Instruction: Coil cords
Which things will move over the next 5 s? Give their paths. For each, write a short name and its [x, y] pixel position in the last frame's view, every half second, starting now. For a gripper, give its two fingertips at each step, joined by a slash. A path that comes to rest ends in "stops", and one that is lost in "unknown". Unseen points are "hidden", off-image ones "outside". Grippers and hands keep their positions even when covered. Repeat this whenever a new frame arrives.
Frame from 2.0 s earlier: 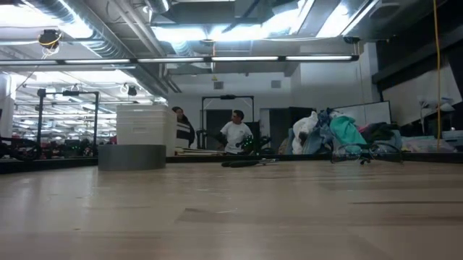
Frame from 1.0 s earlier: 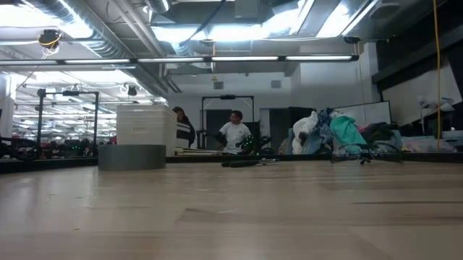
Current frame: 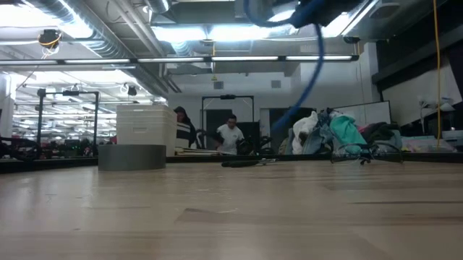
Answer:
blue cord: [313, 54] [383, 72] hidden hidden hidden hidden [335, 61] [340, 112] [284, 126] [210, 134] [206, 134]
black spool: hidden [179, 2] [174, 7] [190, 12] hidden hidden hidden hidden hidden [179, 2] [177, 2]
robot's right gripper: [299, 20]/[298, 21] outside outside outside outside outside [310, 3]/[307, 7] [419, 82]/[383, 92] outside outside/[240, 18] outside

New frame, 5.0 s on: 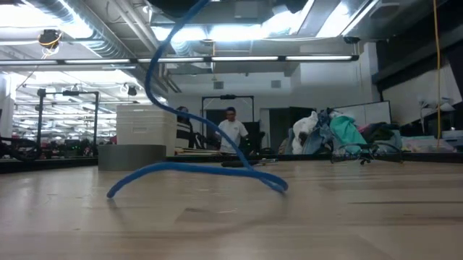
blue cord: [206, 134] [210, 130] [212, 134] [206, 134] [206, 134] [208, 134] [208, 134] [208, 134] [219, 132] [238, 130] [245, 130]
black spool: [177, 2] [184, 1] [182, 1] [179, 1] [180, 2] [185, 3] [189, 4] [188, 4] [186, 4] [195, 5] [208, 3]
robot's right gripper: outside [209, 17]/[209, 18] [228, 12]/[228, 12] [260, 69]/[258, 73] [235, 91]/[236, 99] outside/[217, 16] outside/[214, 3] outside outside outside outside

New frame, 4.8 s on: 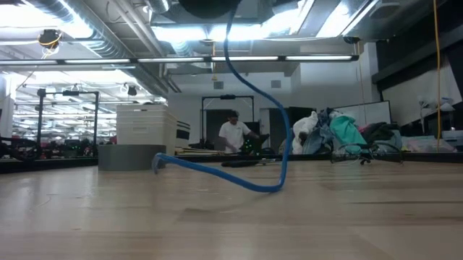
blue cord: [242, 130] [250, 130] [252, 133] [273, 129] [299, 128] [301, 139] [285, 162] [297, 152] [280, 148] [265, 147] [207, 146]
black spool: [208, 3] hidden hidden [210, 4] [202, 13] [201, 18] [214, 10] hidden hidden hidden [187, 11]
robot's left gripper: outside outside outside outside outside outside outside outside outside outside [146, 1]/[146, 1]
robot's right gripper: outside outside outside [298, 9]/[298, 9] outside outside outside outside outside outside/[280, 8] [280, 44]/[271, 46]

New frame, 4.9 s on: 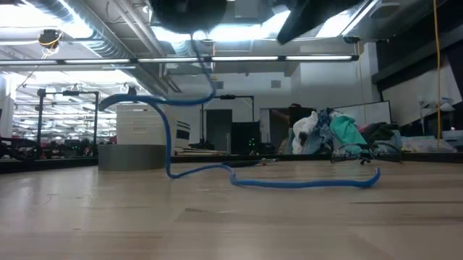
blue cord: [210, 144] [198, 150] [195, 156] [196, 163] [199, 165] [201, 166] [201, 166] [203, 166] [203, 166] [213, 166] [222, 165]
black spool: [189, 7] [179, 26] [182, 53] [188, 85] [185, 96] [186, 107] [187, 108] [189, 108] [189, 108] [198, 104] [204, 98]
robot's left gripper: outside [150, 8]/[150, 8] [155, 30]/[155, 30] [165, 69]/[165, 69] [165, 91]/[165, 91] [167, 109]/[167, 109] [168, 108]/[168, 108] [168, 108]/[168, 108] [168, 109]/[168, 109] [180, 103]/[180, 103] [189, 92]/[189, 92]
robot's right gripper: [287, 36]/[277, 41] [259, 33]/[252, 35] [215, 23]/[214, 27] [221, 45]/[220, 48] [250, 73]/[251, 72] [230, 41]/[234, 47] [215, 48]/[217, 58] [217, 68]/[215, 80] [214, 76]/[212, 86] [215, 80]/[213, 90] [221, 76]/[217, 86]

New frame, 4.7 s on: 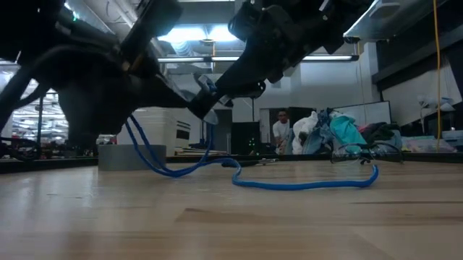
blue cord: [217, 166] [225, 164] [234, 162] [241, 159] [248, 158] [252, 157] [251, 154] [253, 155] [252, 153] [247, 146] [250, 131]
black spool: [202, 102] [205, 95] [209, 89] [211, 83] [214, 82] [220, 82] [218, 75] [220, 77] [221, 71] [219, 50] [222, 20]
robot's left gripper: [187, 96]/[187, 96] [187, 93]/[187, 93] [191, 89]/[185, 99] [166, 28]/[160, 46] [181, 23]/[190, 22] [195, 43]/[205, 40] [191, 62]/[200, 61] [192, 64]/[202, 62] [184, 50]/[192, 48] [184, 57]/[191, 55] outside
robot's right gripper: [217, 82]/[215, 92] [221, 78]/[219, 81] [223, 74]/[223, 74] [221, 65]/[221, 65] [225, 70]/[224, 70] [229, 70]/[229, 70] [229, 63]/[229, 63] [230, 64]/[230, 64] [235, 62]/[235, 62] [235, 51]/[235, 51] outside

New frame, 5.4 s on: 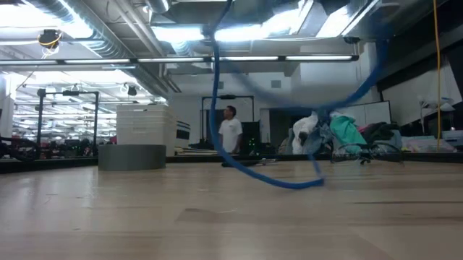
blue cord: [282, 105] [294, 97] [302, 92] [295, 100] [293, 107] [295, 108] [291, 113] [296, 112] [306, 106] [302, 99] [260, 112]
black spool: hidden hidden hidden [246, 2] [248, 3] [248, 4] [249, 5] [253, 6] [256, 6] [255, 6] [244, 9]

